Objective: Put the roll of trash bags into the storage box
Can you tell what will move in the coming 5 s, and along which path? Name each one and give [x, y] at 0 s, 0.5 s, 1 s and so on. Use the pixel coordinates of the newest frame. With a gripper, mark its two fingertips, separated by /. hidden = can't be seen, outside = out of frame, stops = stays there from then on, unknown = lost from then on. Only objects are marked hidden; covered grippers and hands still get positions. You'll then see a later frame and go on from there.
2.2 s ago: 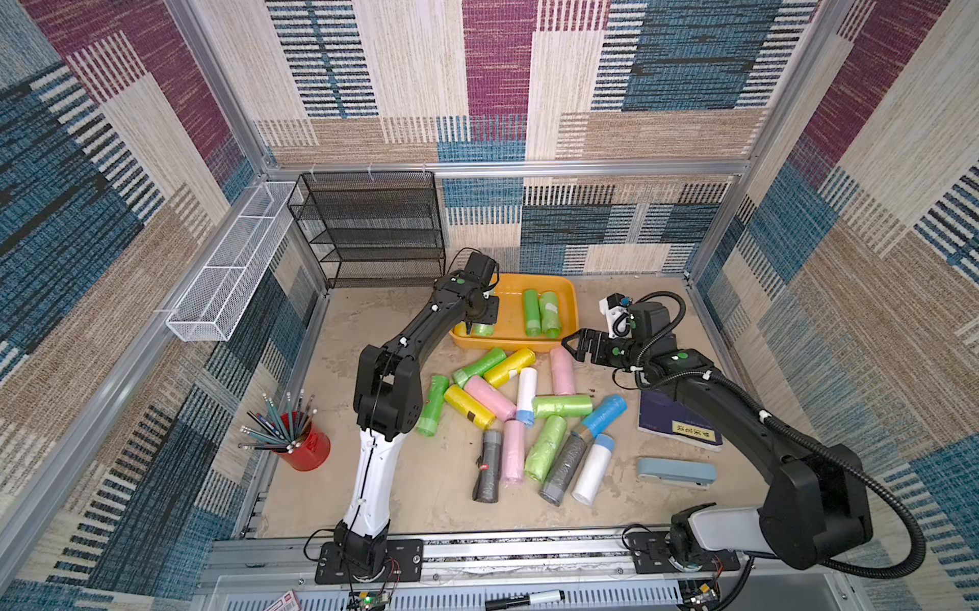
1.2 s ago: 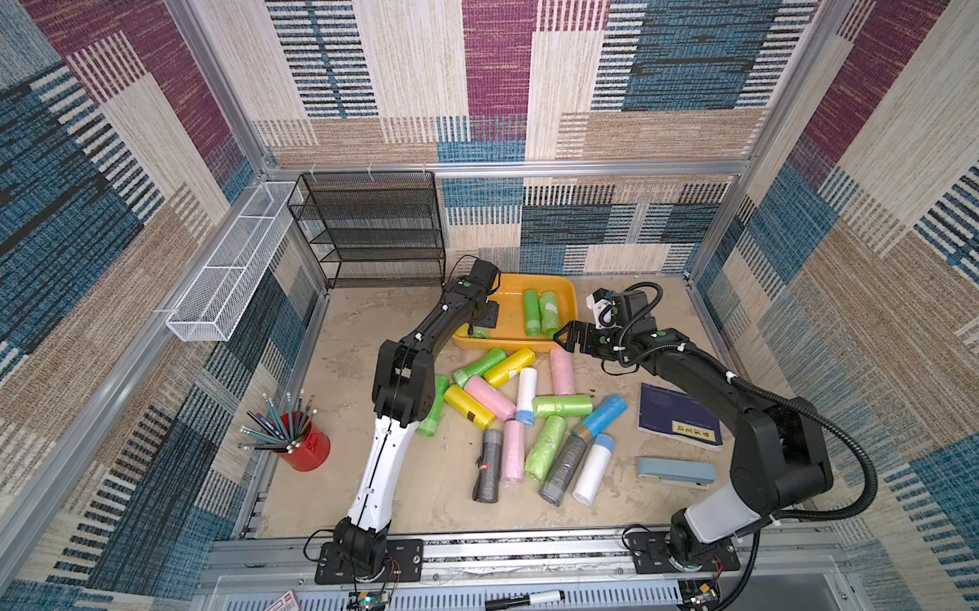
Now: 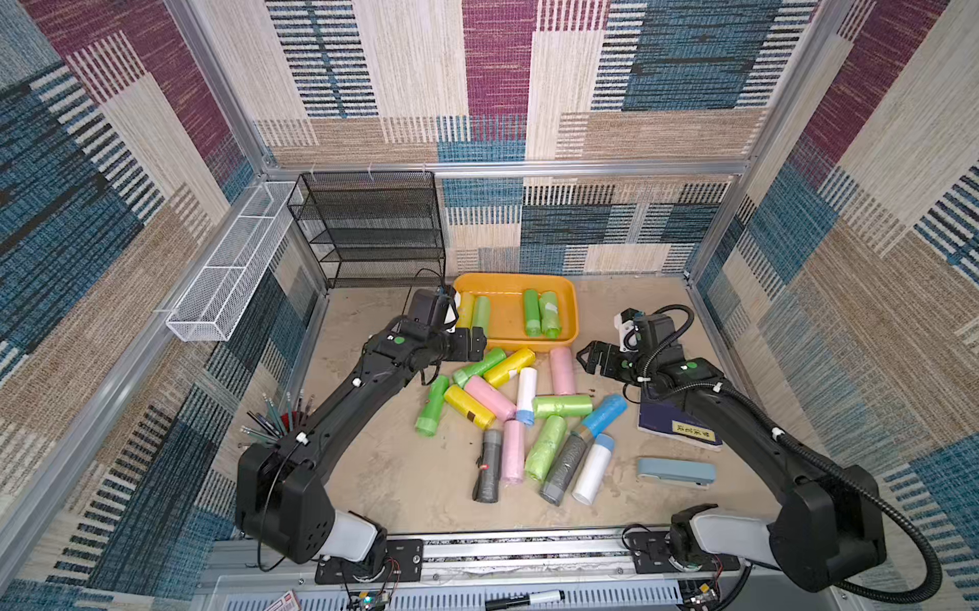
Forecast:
robot's left gripper: [448, 341]/[486, 342] [446, 366]/[483, 366] [460, 380]/[493, 379] [465, 383]/[496, 381] [462, 387]/[494, 385] stops
robot's right gripper: [577, 356]/[610, 365] [586, 357]/[619, 369] [589, 378]/[620, 393] [589, 393]/[618, 410] [583, 405]/[612, 422] [583, 412]/[614, 429] [584, 427]/[615, 444] [587, 443]/[613, 459] [585, 452]/[609, 466] [584, 461]/[605, 473] [585, 461]/[602, 470]

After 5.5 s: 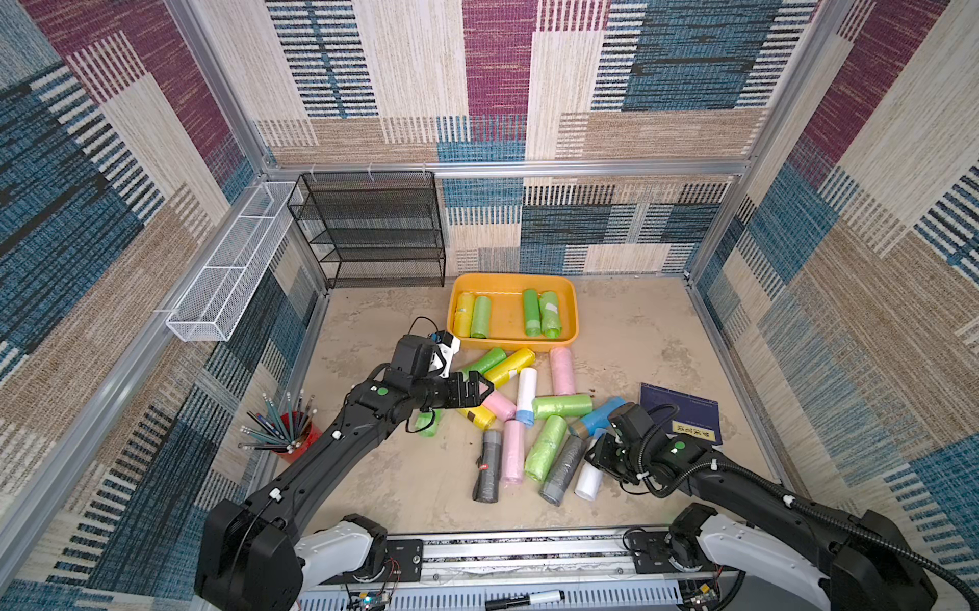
white roll with blue end: [593, 464] [585, 453] [577, 441] [561, 418] [544, 392] [526, 367] [522, 313] [519, 304] [525, 313] stops
robot's right gripper: [586, 457]/[599, 465] [579, 448]/[590, 455] [572, 435]/[581, 442] [560, 415]/[569, 421] [539, 392]/[548, 397] [520, 362]/[530, 365] [515, 309]/[524, 311] [512, 299]/[522, 301] [520, 307]/[530, 308] [518, 307]/[539, 309] [517, 291]/[551, 295]

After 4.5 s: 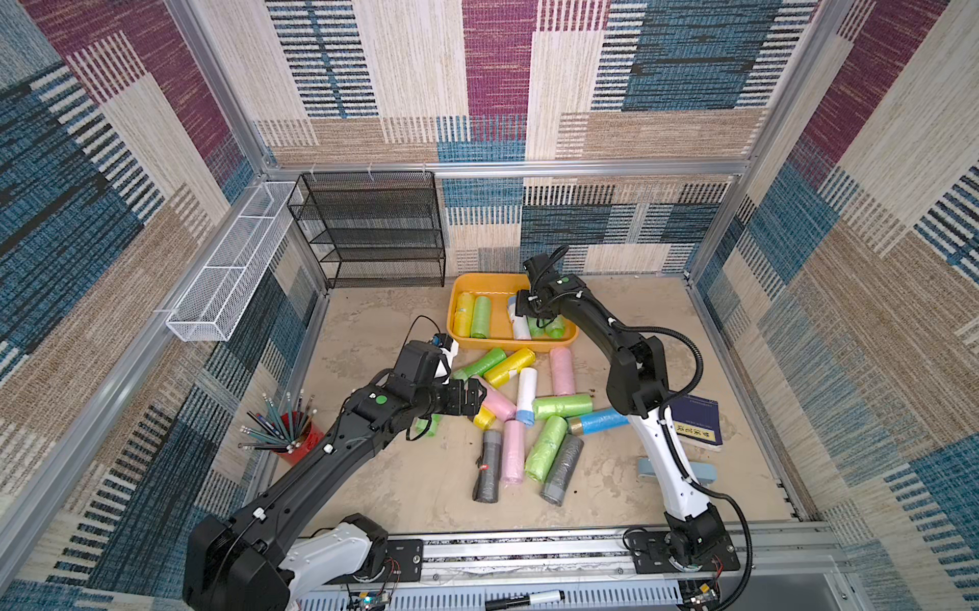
robot's left gripper: [448, 390]/[486, 393] [445, 388]/[482, 390] [427, 388]/[468, 391] [437, 395]/[476, 399] [448, 400]/[484, 404] [472, 416]/[505, 419] [474, 441]/[505, 443] [469, 467]/[496, 469] [470, 476]/[495, 478] [473, 476]/[495, 478] [479, 475]/[492, 476]
robot's right gripper: [518, 307]/[539, 309] [517, 291]/[551, 295] [542, 311]/[577, 316] [579, 341]/[613, 348] [583, 350]/[618, 355] [579, 367]/[611, 369] [576, 371]/[608, 371] stops

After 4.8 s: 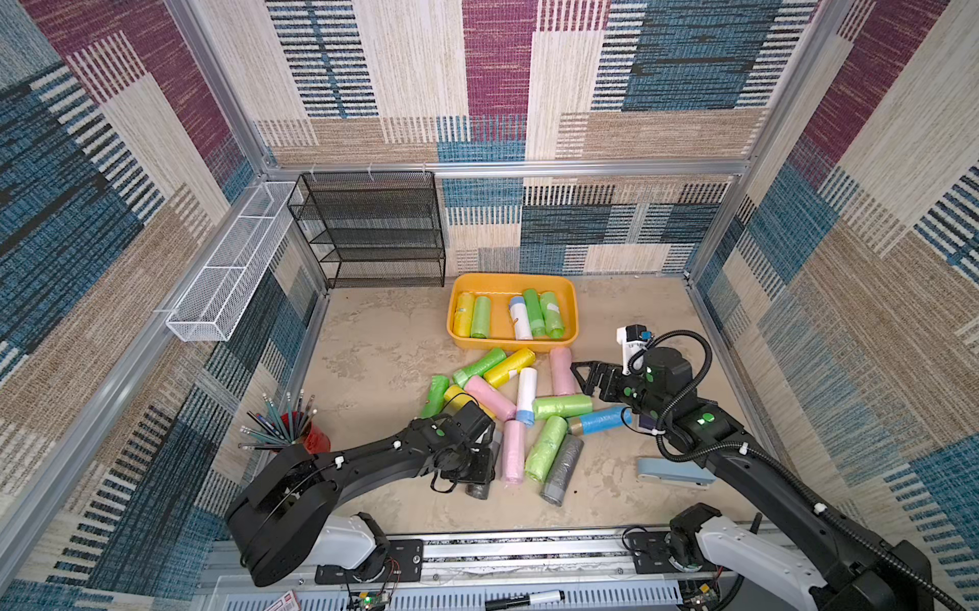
dark grey trash bag roll: [485, 461] [485, 461] [486, 442] [488, 423] [489, 403] [499, 374] [507, 343] [508, 310] [500, 306] stops
robot's left gripper: [476, 476]/[494, 477] [479, 475]/[492, 476] [479, 470]/[492, 471] [485, 447]/[497, 449] [483, 414]/[496, 416] [493, 385]/[505, 387] [501, 355]/[512, 356] [505, 322]/[515, 321] [498, 314]/[507, 314] [490, 316]/[505, 314] [480, 306]/[511, 302]
robot's right gripper: [572, 366]/[603, 370] [569, 368]/[600, 372] [560, 369]/[589, 373] [558, 370]/[584, 375] [557, 371]/[583, 376] [557, 374]/[583, 378] [559, 373]/[586, 378] [559, 370]/[587, 376] [559, 374]/[587, 380] stops

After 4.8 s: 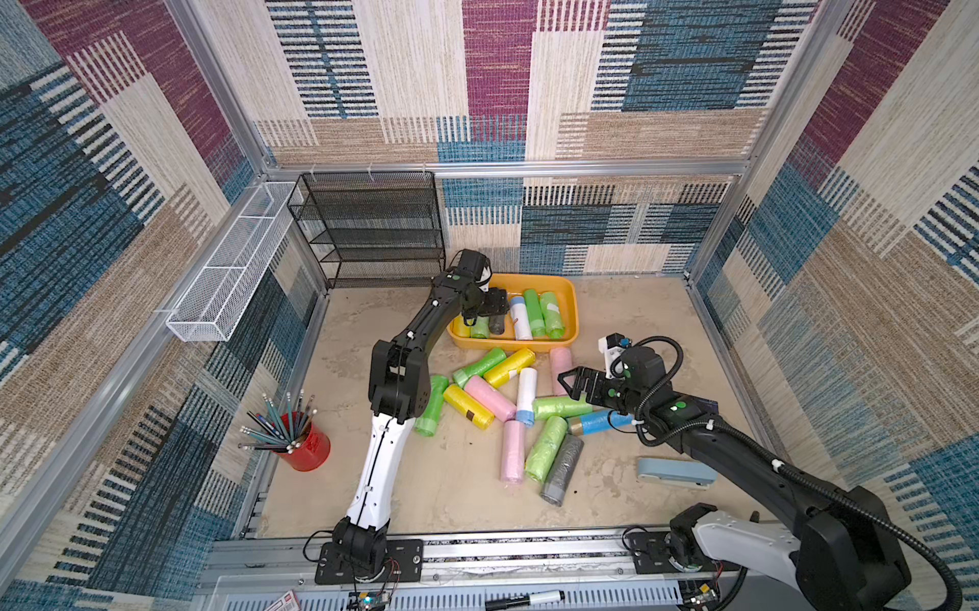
blue trash bag roll: [600, 420] [600, 420] [600, 420] [600, 420] [600, 420] [600, 420] [600, 420] [597, 417] [597, 415] [604, 405] [609, 395]
robot's left gripper: [484, 311]/[509, 308] [476, 309]/[508, 304] [463, 324]/[497, 315] [468, 340]/[499, 329] [464, 357]/[495, 347] [458, 370]/[489, 360] [462, 376]/[491, 368] stops
robot's right gripper: [559, 377]/[588, 384] [564, 378]/[591, 387] [564, 379]/[591, 388] [571, 392]/[598, 401] [575, 404]/[605, 417] [582, 413]/[610, 433] [578, 412]/[600, 434] [581, 413]/[596, 430] [586, 416]/[596, 428] [596, 410]/[604, 420] [601, 397]/[609, 405]

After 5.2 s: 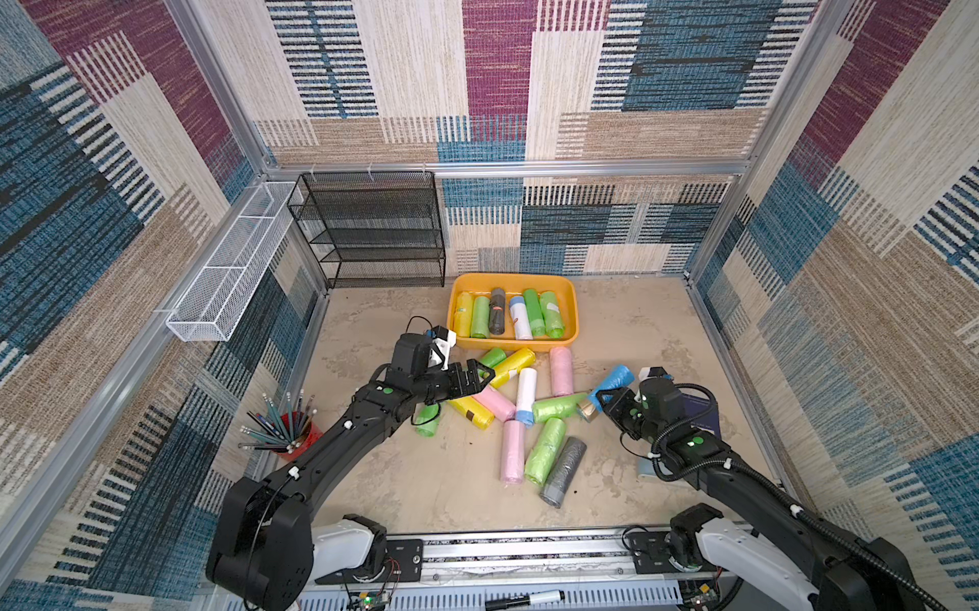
blue trash bag roll: [606, 391] [601, 382] [595, 368] [585, 350] [569, 331] [545, 313] [523, 306] [512, 309] stops
robot's left gripper: [466, 382]/[494, 374] [467, 384]/[495, 376] [467, 384]/[495, 376] [466, 385]/[494, 377] [452, 390]/[483, 383] [444, 399]/[476, 391] [441, 402]/[474, 394] [440, 401]/[473, 393] [439, 400]/[473, 392] [434, 397]/[469, 388] [426, 396]/[463, 388]
robot's right gripper: [598, 393]/[605, 401] [594, 384]/[601, 391] [588, 371]/[595, 378] [582, 362]/[590, 368] [561, 333]/[569, 337] [537, 312]/[545, 315] [521, 308]/[528, 310] [508, 313]/[516, 314] [504, 313]/[519, 315] [503, 297]/[534, 299] [536, 314]/[570, 315]

